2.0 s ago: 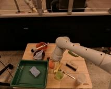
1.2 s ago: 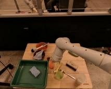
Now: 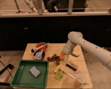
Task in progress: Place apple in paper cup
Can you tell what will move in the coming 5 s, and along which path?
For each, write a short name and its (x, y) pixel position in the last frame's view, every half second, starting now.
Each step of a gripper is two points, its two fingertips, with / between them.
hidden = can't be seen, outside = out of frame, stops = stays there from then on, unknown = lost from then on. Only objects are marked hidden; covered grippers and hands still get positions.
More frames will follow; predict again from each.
red-orange apple: (62, 57) (66, 57) (70, 57) (73, 58) (75, 58) (77, 59) (79, 59) (80, 61) (80, 62) (81, 64) (81, 65)
robot's right gripper: (62, 59)/(62, 59) (66, 59)/(66, 59) (69, 60)/(69, 59) (73, 60)/(72, 59) (75, 59)/(75, 59) (77, 60)/(77, 59) (78, 61)/(78, 60) (79, 62)/(79, 61) (81, 65)/(80, 64) (82, 68)/(82, 67) (83, 70)/(83, 69)

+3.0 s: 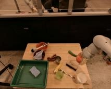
red-orange apple: (79, 59) (80, 61) (80, 62) (81, 64) (81, 65) (82, 66) (82, 68) (82, 69) (83, 71) (83, 72) (83, 73)
robot's right gripper: (78, 61)/(78, 60) (79, 62)/(79, 61) (81, 65)/(80, 64) (82, 68)/(82, 67) (83, 70)/(83, 69) (85, 73)/(84, 72) (85, 75)/(85, 74) (84, 77)/(83, 75) (82, 75)/(81, 73) (82, 76)/(80, 73) (82, 75)/(81, 74)

